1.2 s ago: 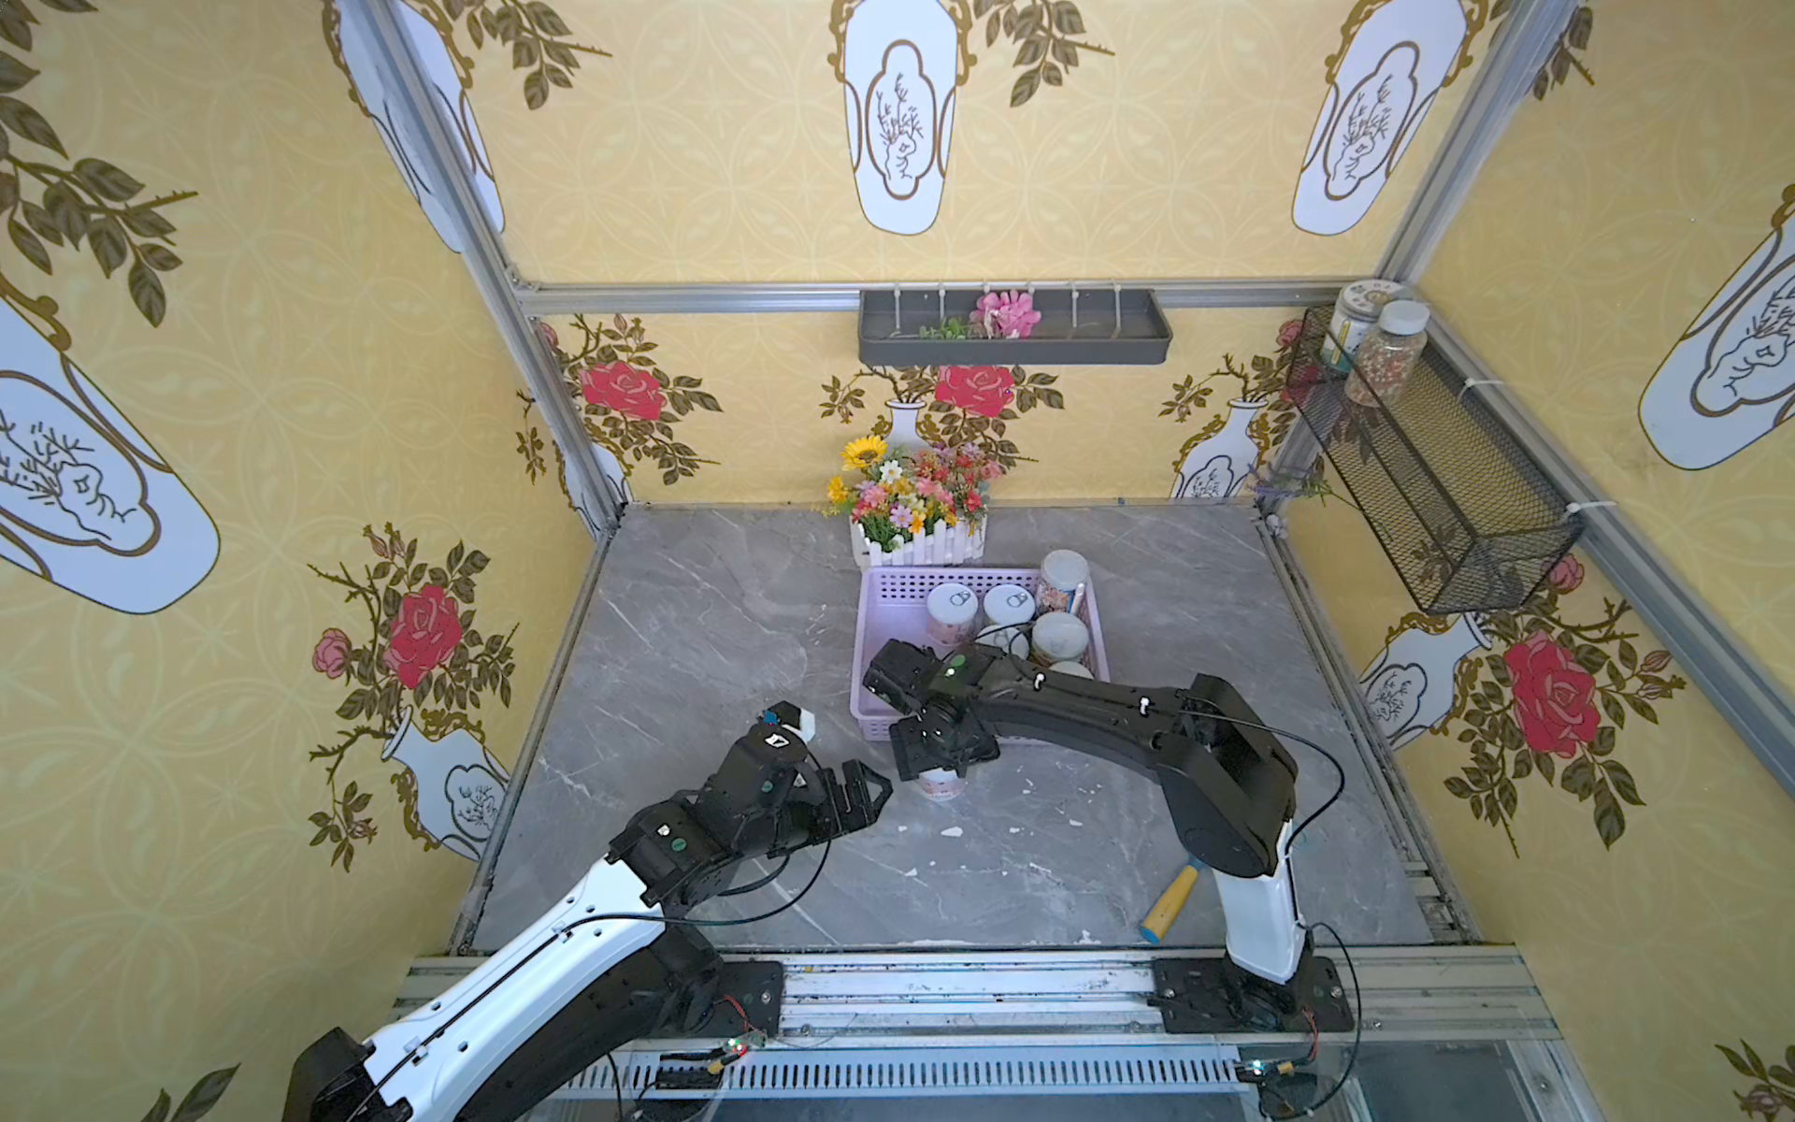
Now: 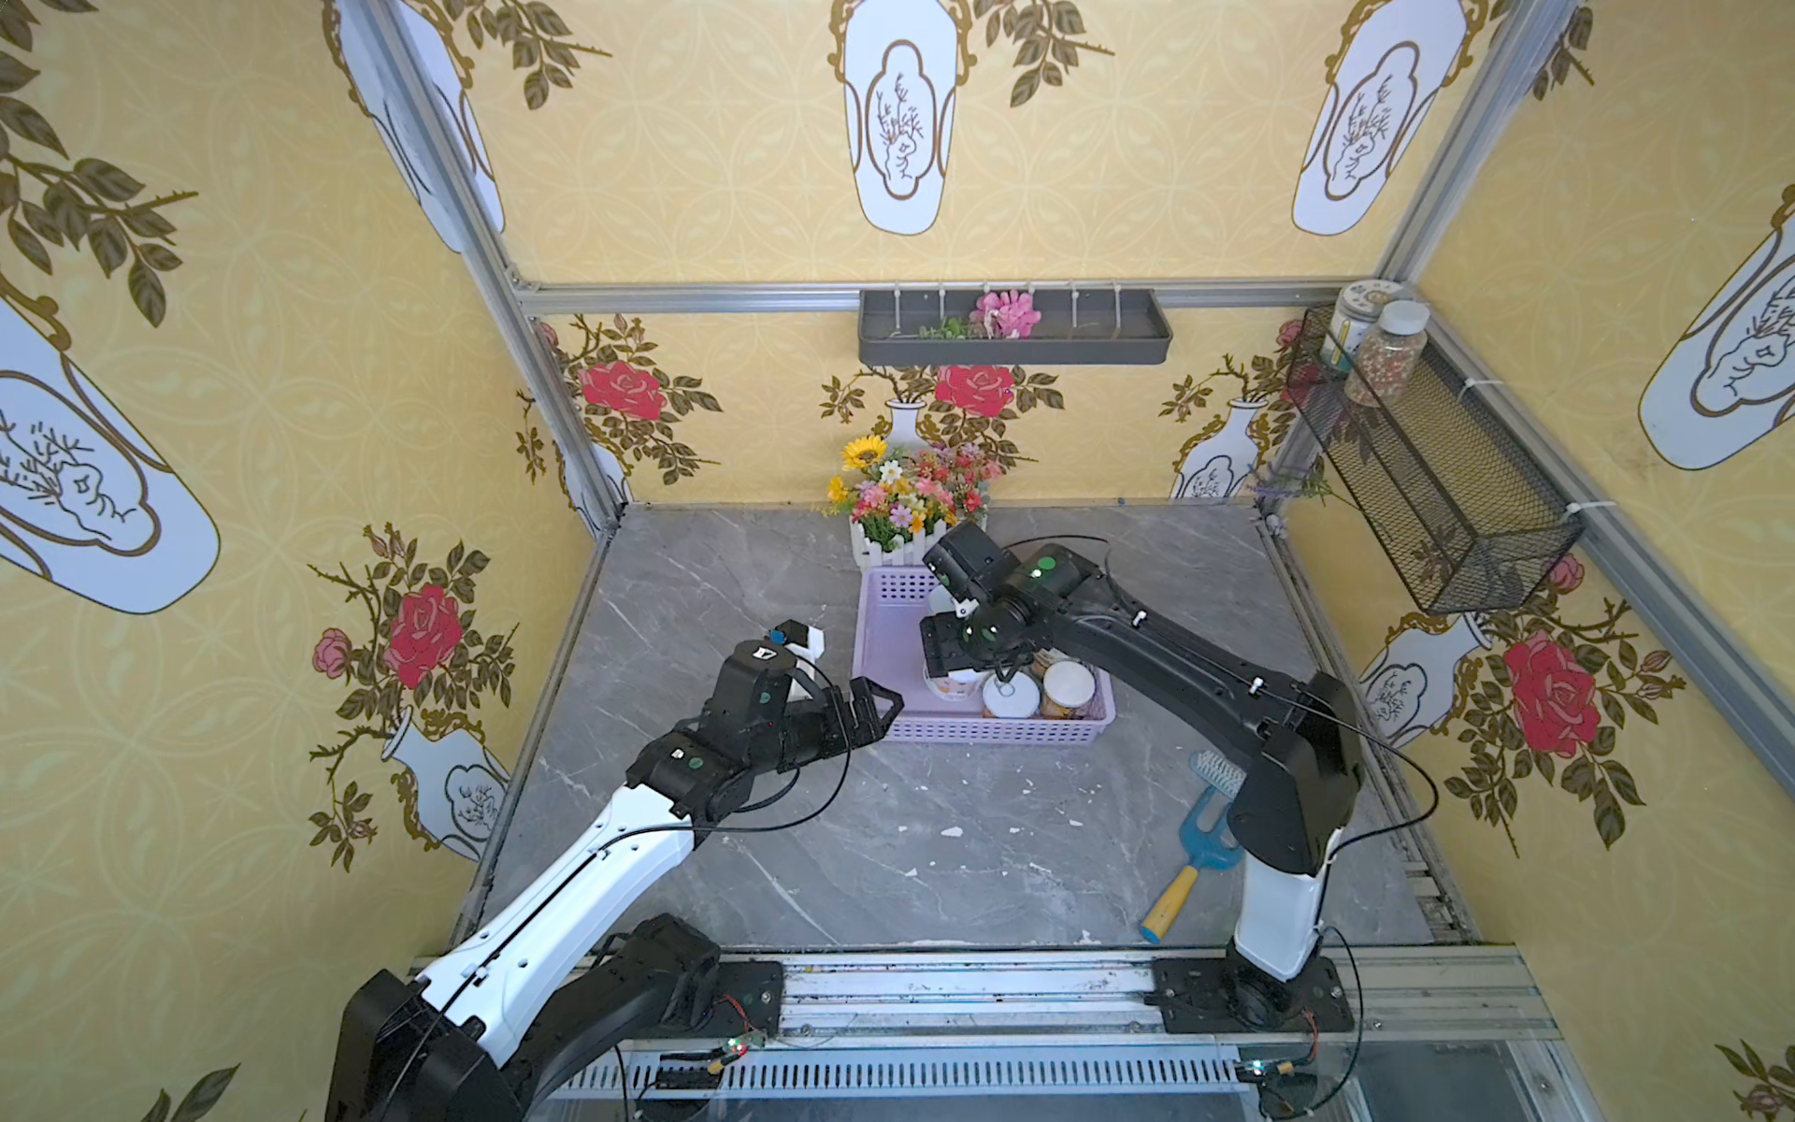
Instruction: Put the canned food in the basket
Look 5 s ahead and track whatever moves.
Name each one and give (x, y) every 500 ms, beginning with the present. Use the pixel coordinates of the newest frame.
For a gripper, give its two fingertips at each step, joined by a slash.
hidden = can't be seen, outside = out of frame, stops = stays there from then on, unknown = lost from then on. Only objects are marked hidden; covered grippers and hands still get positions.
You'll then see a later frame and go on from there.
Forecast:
robot's left gripper: (845, 722)/(900, 701) (817, 717)/(870, 692) (814, 723)/(869, 698) (809, 725)/(866, 700) (807, 730)/(864, 705) (806, 730)/(864, 705) (806, 731)/(864, 706) (806, 731)/(865, 707) (812, 711)/(875, 695) (832, 711)/(896, 703) (789, 667)/(858, 661)
robot's right gripper: (930, 659)/(987, 652) (910, 647)/(963, 637) (905, 639)/(957, 630) (911, 649)/(962, 640) (918, 655)/(969, 645) (922, 659)/(972, 649) (922, 658)/(974, 647) (919, 651)/(976, 640) (923, 651)/(990, 635) (972, 706)/(1038, 685) (1087, 676)/(1159, 678)

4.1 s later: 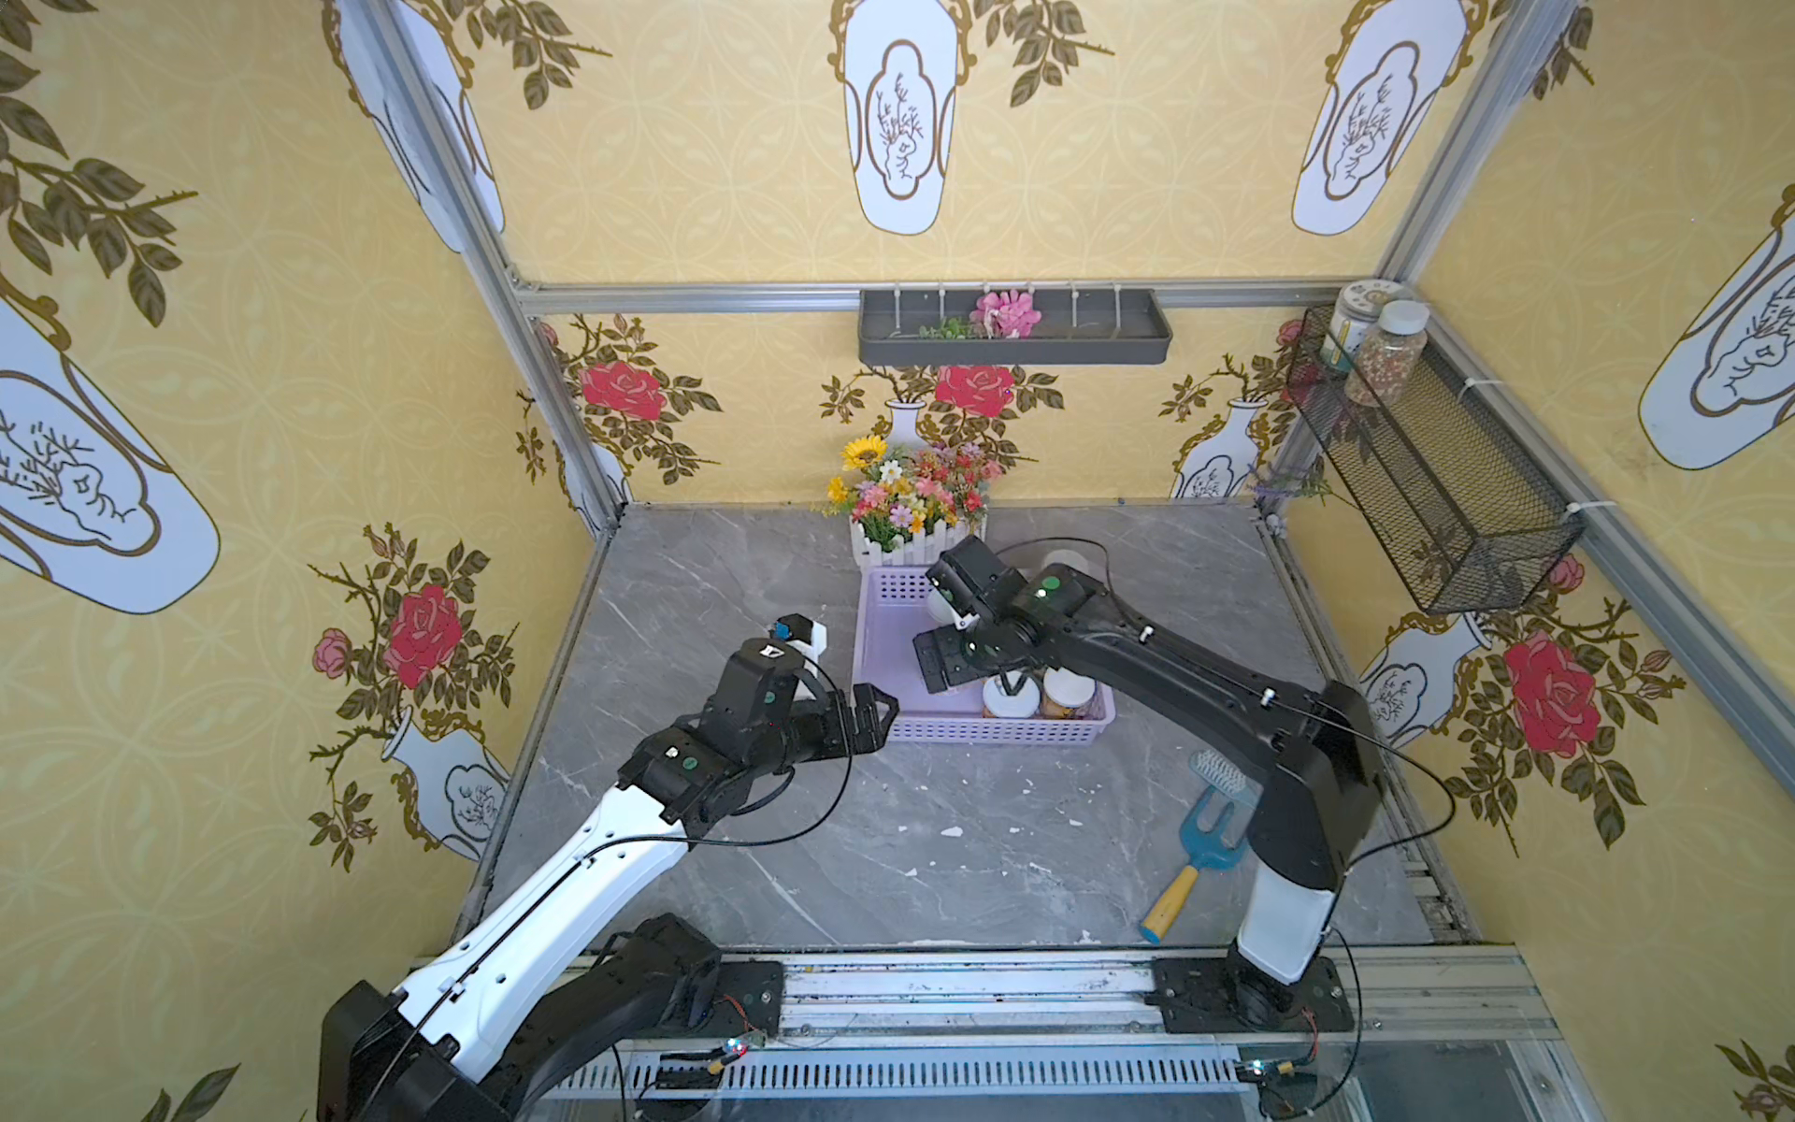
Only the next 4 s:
robot's left gripper: (829, 714)/(894, 704) (827, 703)/(891, 695) (779, 659)/(848, 653) (702, 670)/(775, 657) (704, 663)/(775, 655) (693, 691)/(765, 681) (674, 692)/(748, 681) (661, 683)/(731, 668) unknown
robot's right gripper: (927, 667)/(994, 648) (984, 710)/(1051, 689) (1109, 672)/(1181, 679) (1159, 664)/(1229, 679) (1151, 649)/(1220, 654) (1150, 670)/(1218, 674) (1152, 681)/(1220, 686) (1154, 685)/(1221, 691) unknown

